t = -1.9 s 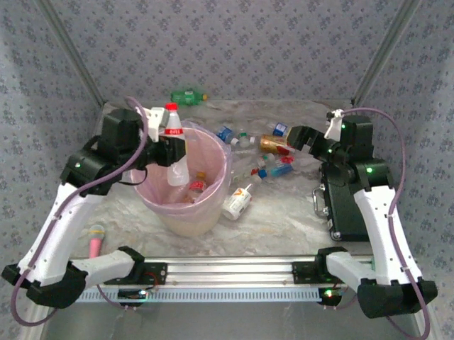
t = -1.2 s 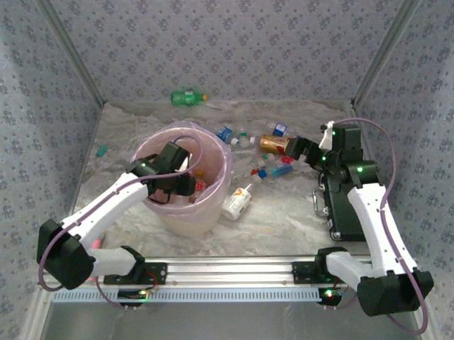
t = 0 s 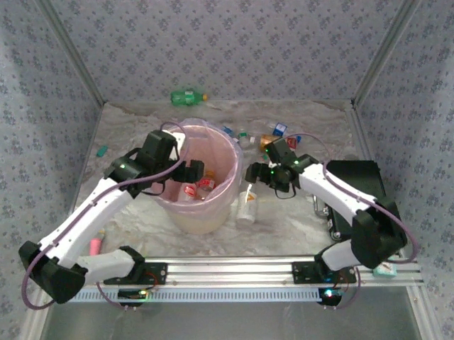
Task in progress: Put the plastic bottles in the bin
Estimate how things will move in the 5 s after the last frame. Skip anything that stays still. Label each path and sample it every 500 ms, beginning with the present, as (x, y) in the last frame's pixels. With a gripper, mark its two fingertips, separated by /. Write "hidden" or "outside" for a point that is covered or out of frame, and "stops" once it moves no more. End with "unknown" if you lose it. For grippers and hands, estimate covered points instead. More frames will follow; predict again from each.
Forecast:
bottle with white and orange label: (248, 203) (244, 200) (245, 200) (261, 193) (276, 186) (285, 160) (259, 138) (236, 136) (236, 135) (211, 126) (194, 156)
robot's left gripper: (174, 164)/(200, 168) (166, 155)/(192, 159) (171, 156)/(196, 160) (178, 153)/(201, 157) (192, 148)/(212, 150) (205, 140)/(221, 141) (226, 138)/(240, 142) (238, 136)/(249, 138) (238, 135)/(247, 136) (212, 127)/(222, 129) (190, 154)/(204, 156)
robot's right gripper: (250, 178)/(272, 184) (241, 180)/(260, 187) (244, 183)/(257, 189) (248, 180)/(260, 187) (273, 166)/(285, 174) (294, 130)/(307, 138) (254, 107)/(265, 111) (229, 109)/(240, 112) (226, 105)/(242, 109) (269, 99)/(290, 106) (283, 130)/(305, 140)

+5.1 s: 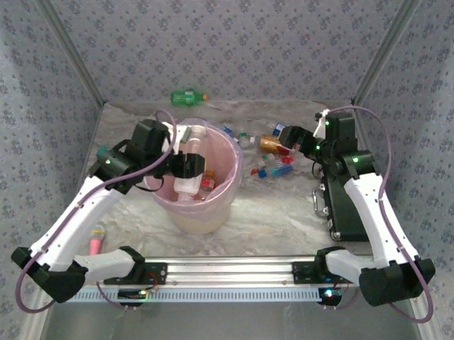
bottle with white and orange label: (191, 162) (187, 180) (188, 184) (190, 185) (194, 186) stops
bottle with light blue label and blue cap: (282, 169) (282, 169) (282, 169) (282, 169) (282, 169) (282, 169) (284, 167) (287, 166) (289, 164) (292, 151) (266, 138)
robot's left gripper: (189, 162)/(204, 164) (186, 182)/(201, 185) (184, 186)/(199, 189) (183, 184)/(202, 189) (185, 174)/(210, 179) (184, 158)/(210, 164) (174, 151)/(201, 158) (175, 151)/(201, 158) (183, 148)/(208, 156) (210, 140)/(230, 147) (230, 135)/(245, 143)
robot's right gripper: (283, 136)/(305, 146) (282, 154)/(304, 165) (281, 154)/(303, 166) (282, 154)/(303, 166) (285, 153)/(304, 169) (280, 153)/(297, 170) (279, 155)/(293, 171) (284, 156)/(294, 168) (290, 149)/(299, 160) (306, 139)/(315, 147) (263, 116)/(272, 119)

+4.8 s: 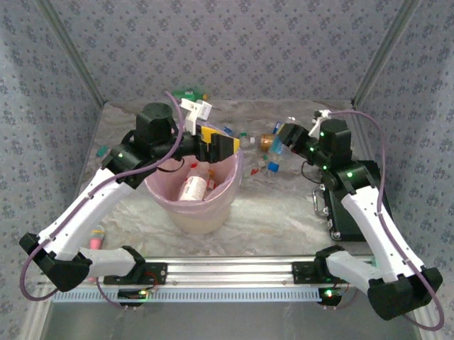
bottle with white and orange label: (195, 186) (195, 186) (195, 186) (195, 186) (195, 186) (195, 186) (197, 186) (203, 186) (207, 186) (205, 186) (203, 186)
bottle with light blue label and blue cap: (280, 144) (245, 128) (240, 127) (235, 126) (224, 128) (195, 147) (185, 169) hidden (177, 186) stops
crushed clear bottle with red label: hidden (255, 120) (251, 119) (246, 119) (236, 123) (206, 142) (195, 165) hidden (188, 184) stops
robot's left gripper: (222, 136)/(238, 143) (237, 137)/(252, 145) (240, 133)/(251, 138) (241, 131)/(250, 136) (225, 131)/(235, 136) (191, 157)/(204, 160) (181, 177)/(194, 181) (181, 190)/(194, 193) (181, 192)/(194, 196) (176, 171)/(202, 177) (175, 162)/(202, 169)
robot's right gripper: (282, 129)/(291, 135) (244, 113)/(253, 115) (239, 112)/(247, 113) (233, 110)/(247, 112) (270, 97)/(288, 103) (278, 116)/(297, 122) (280, 121)/(299, 128) (282, 126)/(302, 136) (283, 136)/(302, 150) (292, 136)/(305, 156) (287, 131)/(295, 153)

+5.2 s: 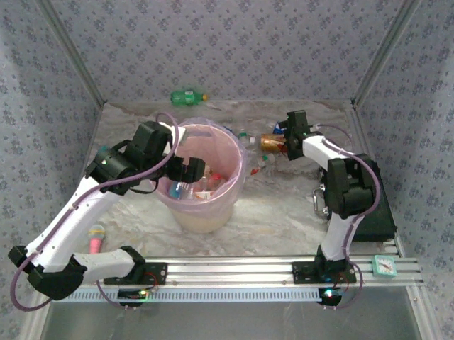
bottle with gold and red label: (275, 144) (275, 142) (277, 143) (280, 140) (292, 122) (288, 113) (260, 116) (253, 120) (230, 124) (210, 140) (199, 166)
robot's left gripper: (173, 160)/(201, 167) (173, 158)/(201, 164) (174, 156)/(201, 163) (176, 155)/(203, 161) (197, 146)/(220, 153) (219, 137)/(240, 146) (241, 128)/(261, 140) (251, 130)/(262, 137) (240, 129)/(252, 135) (199, 149)/(213, 154) (187, 177)/(201, 182)
robot's right gripper: (285, 128)/(292, 150) (282, 133)/(287, 154) (282, 134)/(286, 151) (288, 132)/(291, 147) (301, 112)/(308, 127) (294, 98)/(305, 106) (258, 106)/(269, 106) (249, 109)/(259, 108) (253, 107)/(270, 105) (274, 112)/(294, 114) (282, 115)/(303, 120)

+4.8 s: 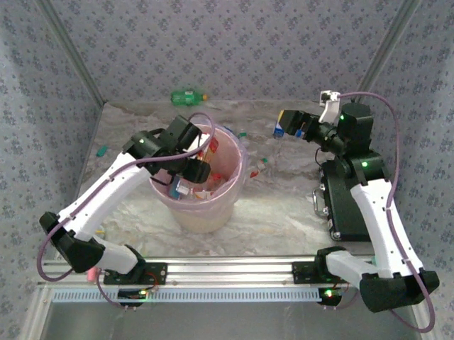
bottle with gold and red label: (200, 161) (199, 173) (195, 179) (192, 182) stops
water bottle with dark blue label and blue cap: (280, 129) (280, 129) (280, 129) (280, 129) (280, 128) (279, 127) (279, 127) (283, 130) (301, 123) (298, 117) (268, 114)
robot's left gripper: (190, 168)/(204, 174) (188, 181)/(202, 187) (184, 180)/(208, 190) (178, 166)/(205, 175) (174, 159)/(202, 168) (173, 158)/(201, 166) (172, 154)/(200, 162) (182, 146)/(208, 153) (202, 142)/(225, 150) (219, 133)/(239, 139) (234, 132)/(250, 136)
robot's right gripper: (282, 114)/(302, 118) (282, 120)/(304, 125) (284, 125)/(307, 135) (292, 116)/(305, 137) (286, 117)/(291, 138) (283, 116)/(287, 136) (284, 121)/(286, 135) (288, 126)/(290, 138) (305, 116)/(310, 129) (305, 107)/(314, 116) (266, 104)/(275, 105)

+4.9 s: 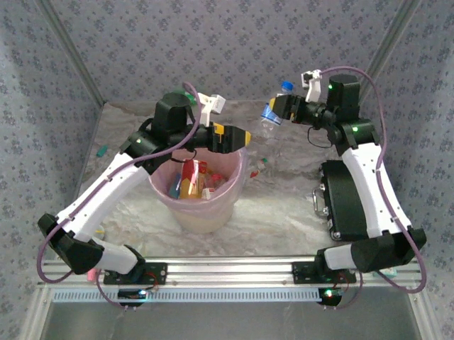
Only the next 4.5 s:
water bottle with dark blue label and blue cap: (272, 113) (250, 117) (243, 116) (232, 123) (207, 147) (184, 169) (181, 172) (177, 178) (172, 182) (170, 182)
robot's left gripper: (232, 133)/(249, 137) (243, 129)/(256, 132) (246, 128)/(254, 129) (234, 133)/(244, 135) (194, 157)/(207, 161) (177, 175)/(190, 180) (175, 177)/(191, 182) (172, 174)/(198, 182) (163, 158)/(191, 166) (163, 155)/(192, 163)
robot's right gripper: (272, 103)/(281, 105) (246, 109)/(252, 107) (239, 109)/(245, 107) (247, 97)/(262, 95) (276, 102)/(294, 107) (279, 127)/(298, 138) (273, 153)/(293, 169) (271, 149)/(284, 166) (260, 155)/(272, 170) (258, 156)/(267, 169)

